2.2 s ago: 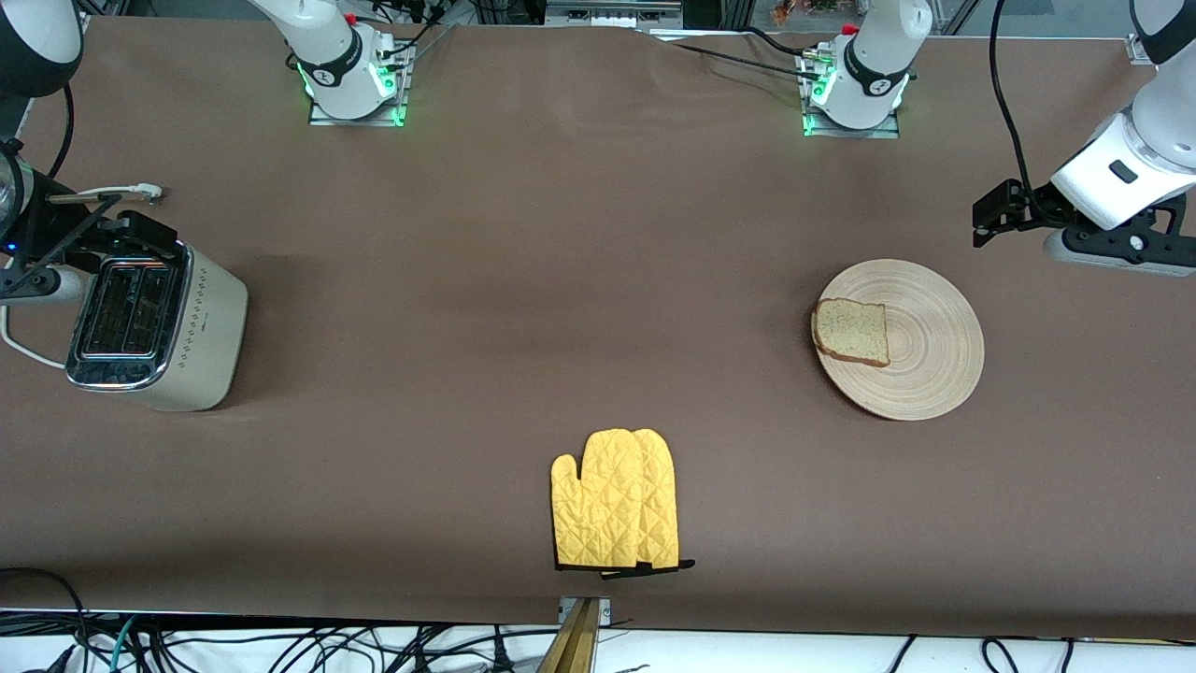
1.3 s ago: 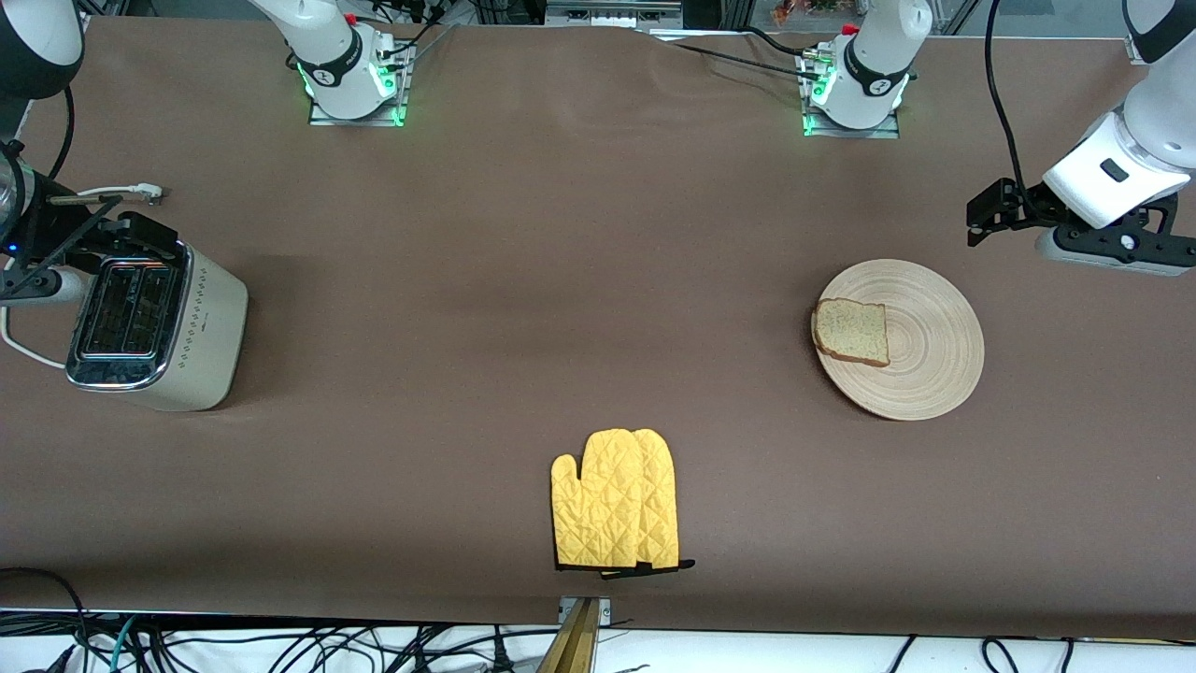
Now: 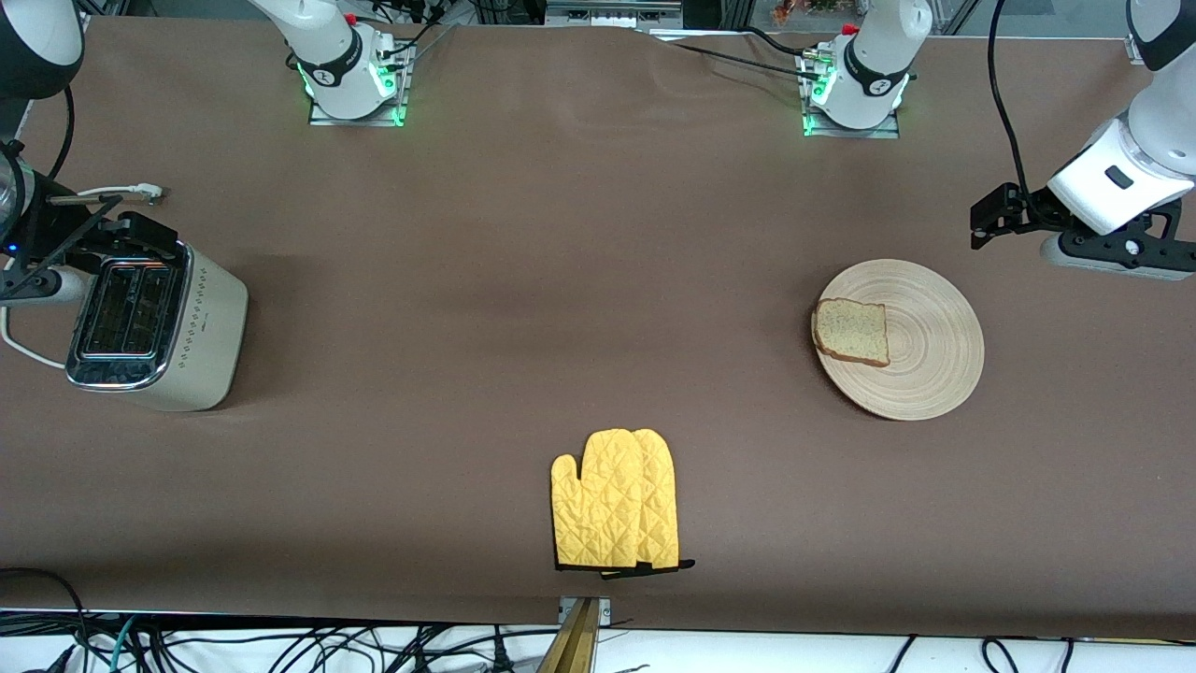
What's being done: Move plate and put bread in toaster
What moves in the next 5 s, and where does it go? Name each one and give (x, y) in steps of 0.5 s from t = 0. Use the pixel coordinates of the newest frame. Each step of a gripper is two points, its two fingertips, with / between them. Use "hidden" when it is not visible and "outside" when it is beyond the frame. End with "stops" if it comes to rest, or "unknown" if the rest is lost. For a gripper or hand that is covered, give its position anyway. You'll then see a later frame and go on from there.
robot's left gripper: (977, 242)/(1052, 252) (975, 242)/(1050, 253) (977, 243)/(1052, 253) (976, 242)/(1051, 253) (976, 242)/(1051, 253) (976, 242)/(1051, 253) (970, 247)/(1044, 257) (999, 282)/(1039, 295) (1016, 313)/(1030, 335) (978, 327)/(980, 338) (957, 330)/(958, 332)

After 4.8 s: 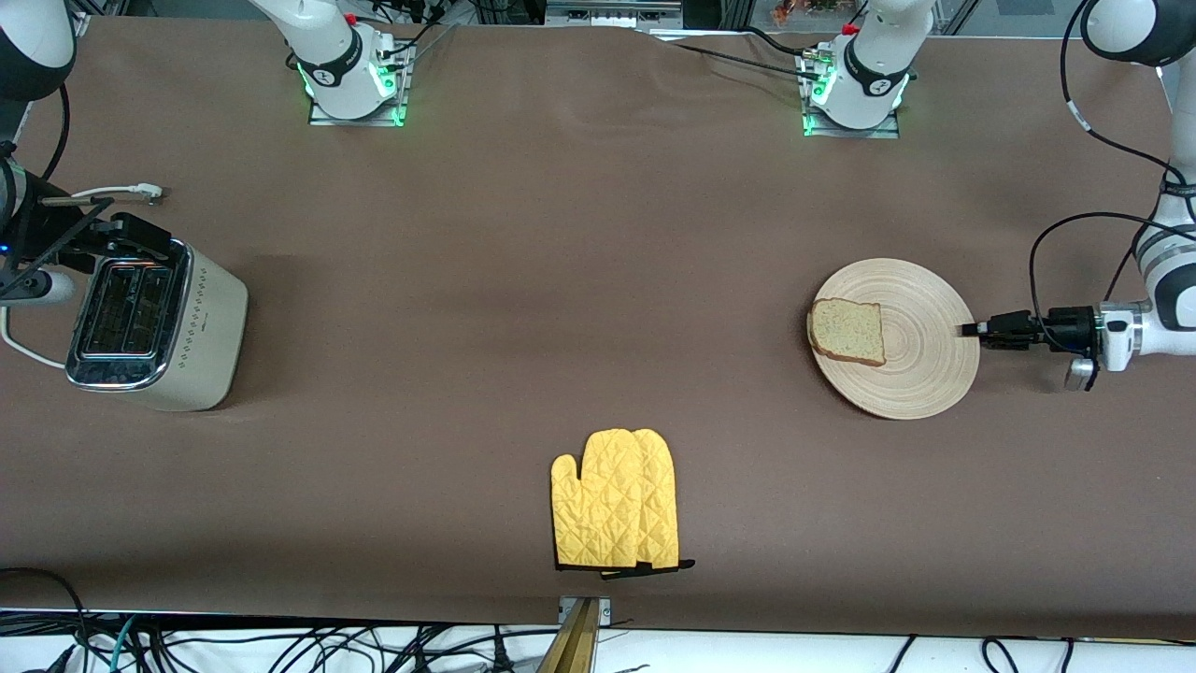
round wooden plate: (893, 338) (866, 337) (791, 351) (686, 349) (618, 328) (605, 325) stops
slice of bread: (847, 331) (823, 330) (749, 344) (646, 341) (581, 317) (567, 314) stops
robot's left gripper: (963, 330)/(965, 335) (944, 329)/(944, 330) (864, 355)/(864, 356) (754, 354)/(756, 355) (687, 336)/(689, 338) (670, 335)/(672, 337) (686, 337)/(700, 354) (789, 324)/(829, 356) (931, 295)/(996, 327) (966, 253)/(1039, 270) (969, 243)/(1043, 259)
robot's right gripper: (97, 267)/(172, 263) (98, 267)/(172, 264) (98, 268)/(173, 264) (99, 268)/(173, 264) (98, 268)/(173, 264) (100, 269)/(174, 266) (108, 273)/(180, 270) (198, 296)/(261, 287) (323, 317)/(374, 303) (345, 335)/(398, 315) (416, 317)/(471, 314)

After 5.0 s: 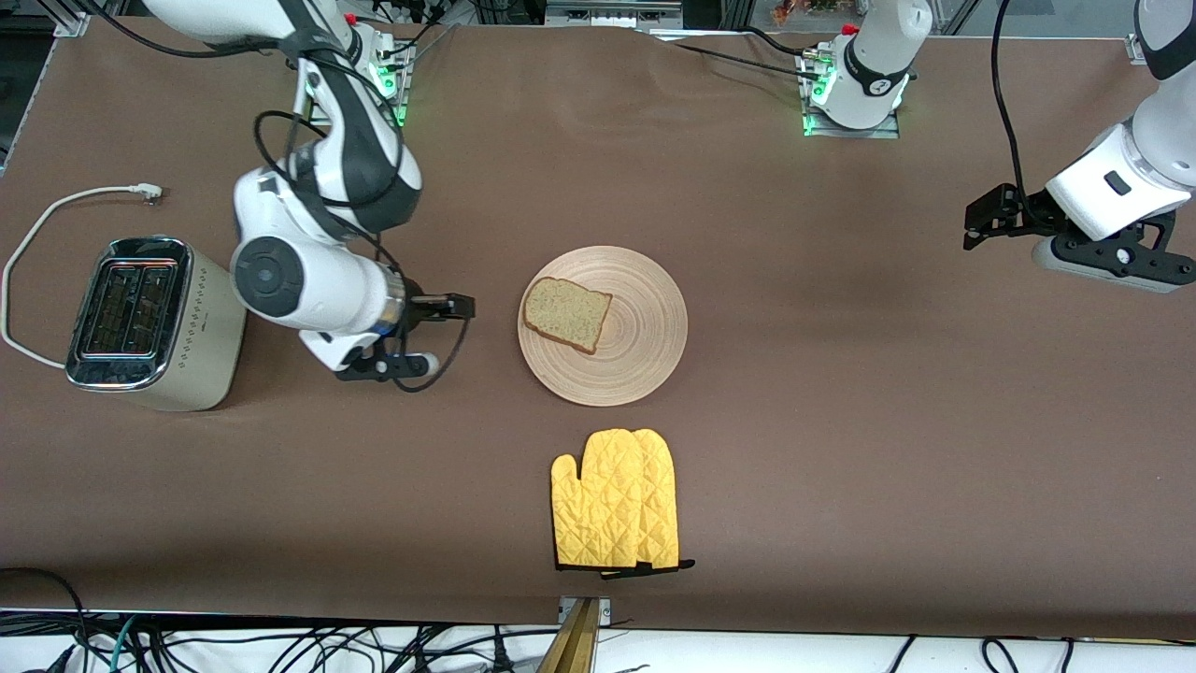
slice of bread: (566, 314) (566, 314) (566, 314) (566, 314) (566, 314) (568, 314) (570, 314) (570, 314) (572, 316) (572, 316) (521, 308)
robot's right gripper: (407, 318)/(463, 314) (486, 327)/(535, 328) (503, 322)/(551, 323) (515, 314)/(555, 315) (515, 314)/(556, 313) (519, 311)/(557, 311) (515, 309)/(555, 307) (519, 308)/(552, 307) (527, 306)/(547, 305) (536, 306)/(537, 306) (536, 309)/(538, 309)

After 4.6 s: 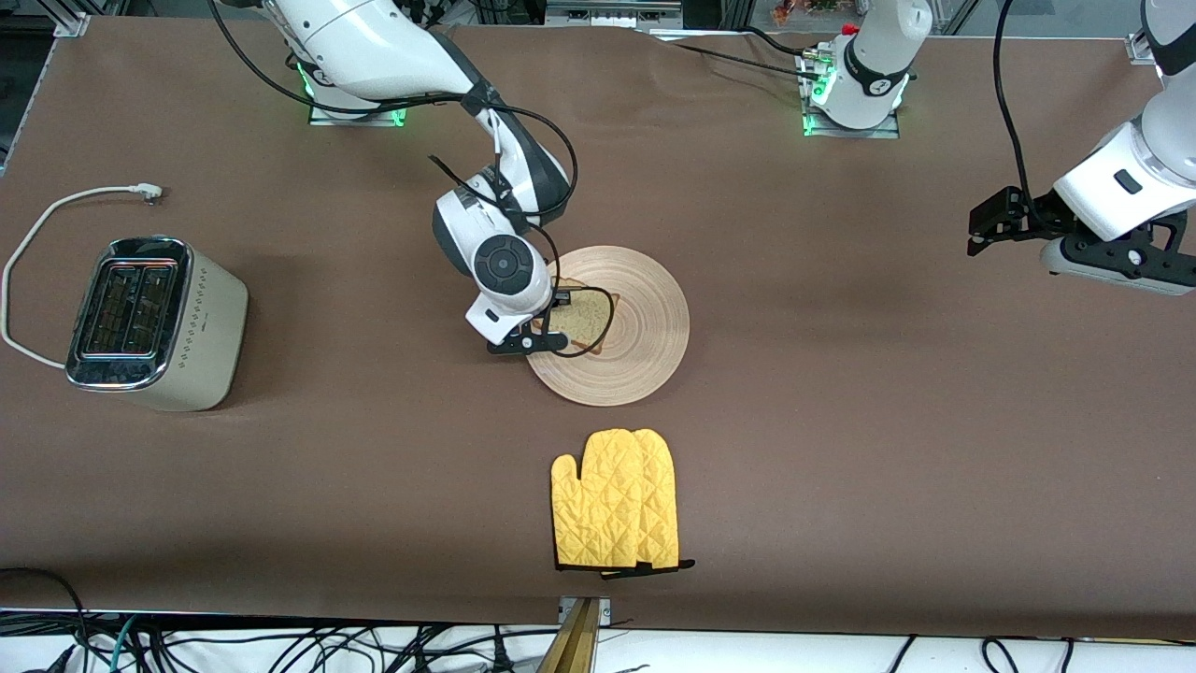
slice of bread: (572, 316) (511, 306) (450, 296) (389, 286) (279, 296) (169, 307) (118, 321) (127, 330) hidden hidden hidden
robot's right gripper: (535, 306)/(537, 306) (534, 309)/(536, 309) (481, 289)/(483, 289) (343, 261)/(345, 261) (175, 244)/(178, 244) (54, 267)/(56, 267) (51, 290)/(54, 290) (77, 314)/(80, 314) (92, 332)/(125, 327) (96, 325)/(171, 316) (175, 329)/(240, 313)

